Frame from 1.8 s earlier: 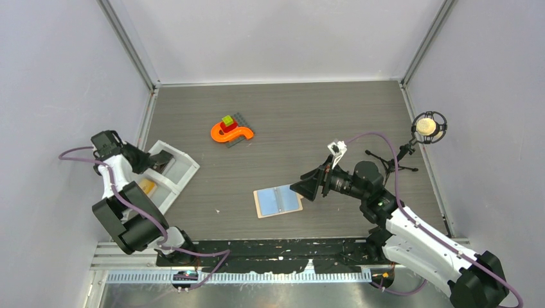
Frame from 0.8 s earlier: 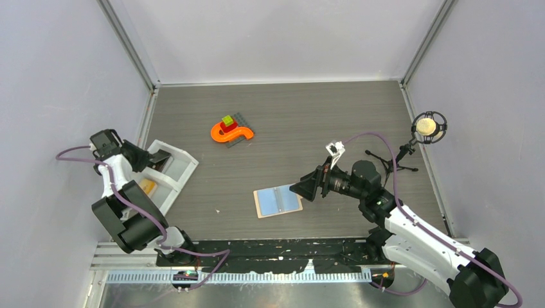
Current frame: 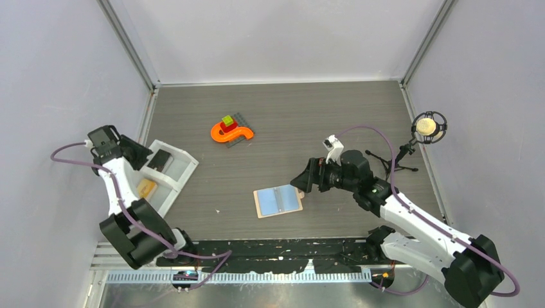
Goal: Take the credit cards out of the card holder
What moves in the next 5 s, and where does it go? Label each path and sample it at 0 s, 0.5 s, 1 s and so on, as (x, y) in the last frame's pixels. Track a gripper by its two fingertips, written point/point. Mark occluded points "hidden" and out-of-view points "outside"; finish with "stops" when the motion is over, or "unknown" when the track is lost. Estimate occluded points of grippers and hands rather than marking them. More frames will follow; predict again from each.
robot's left gripper: (148, 158)/(152, 152) (195, 150)/(201, 146) (234, 182)/(238, 181) (252, 197)/(256, 197) (259, 200)/(262, 199) (259, 203)/(262, 203) (260, 203)/(263, 202) (260, 203)/(263, 202) (258, 200)/(262, 200) (252, 199)/(256, 198) (252, 199)/(256, 198)
robot's right gripper: (292, 182)/(308, 179) (296, 194)/(304, 193) (289, 202)/(297, 200) (289, 200)/(299, 199) (288, 201)/(299, 200) (288, 200)/(297, 199) (287, 200)/(294, 200) (279, 199)/(285, 198) (271, 201)/(279, 200) stops

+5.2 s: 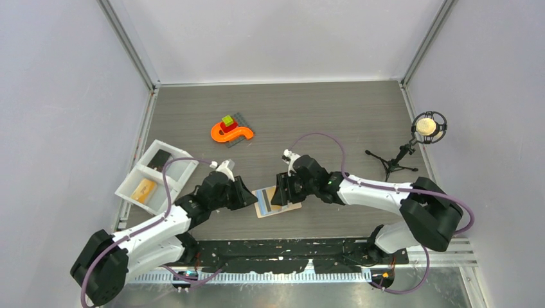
gold credit card: (272, 200) (272, 200) (272, 200) (272, 200) (272, 200) (275, 198) (285, 188) (288, 178) (284, 178) (283, 183) (282, 184)
robot's left gripper: (253, 200)/(257, 198) (256, 200)/(259, 199) (258, 202)/(260, 201) (258, 203)/(260, 203) (257, 203)/(260, 203) (257, 204)/(259, 203) (255, 204)/(259, 203) (256, 179)/(267, 175) (262, 185)/(270, 177) (267, 184)/(272, 177) (272, 182)/(272, 182)
robot's right gripper: (272, 202)/(282, 200) (279, 190)/(286, 188) (272, 197)/(278, 195) (276, 197)/(282, 196) (276, 198)/(278, 197) (279, 195)/(279, 195) (288, 190)/(288, 190) (294, 174)/(295, 173) (291, 181)/(291, 180) (283, 187)/(284, 187) (281, 193)/(284, 188)

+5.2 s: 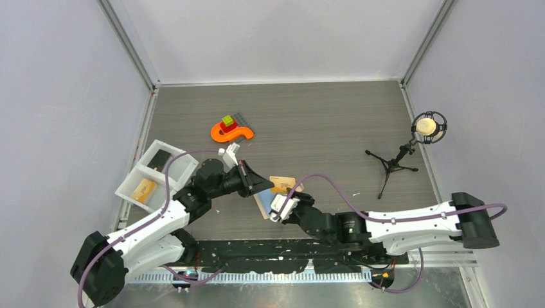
gold credit card: (282, 185) (275, 185) (252, 180) (183, 165) (154, 177) (146, 186) stops
robot's left gripper: (273, 184)/(273, 183) (269, 185)/(269, 185) (247, 177)/(247, 177) (178, 166)/(179, 165) (147, 177)/(148, 177) (136, 181)/(136, 181) (139, 180)/(139, 180) (135, 179)/(135, 179) (134, 183)/(134, 181) (129, 187)/(132, 181) (143, 167)/(149, 159)
robot's right gripper: (281, 198)/(287, 188) (297, 188)/(306, 179) (293, 187)/(301, 178) (283, 195)/(301, 177) (285, 200)/(302, 182) (286, 199)/(303, 179) (285, 195)/(303, 176) (285, 193)/(303, 174) (286, 191)/(304, 172) (287, 191)/(305, 172) (290, 188)/(309, 171)

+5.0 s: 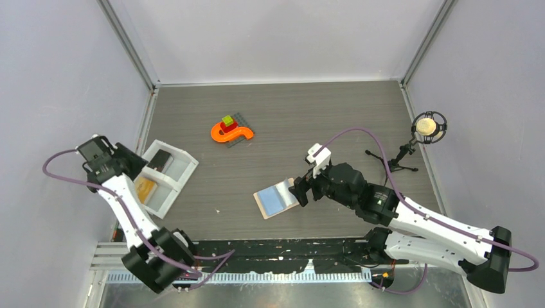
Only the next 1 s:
robot's left gripper: (141, 169)/(146, 161) (185, 172)/(200, 166) (222, 184)/(240, 187)
robot's right gripper: (290, 188)/(308, 171) (300, 176)/(324, 166) (310, 171)/(335, 166)

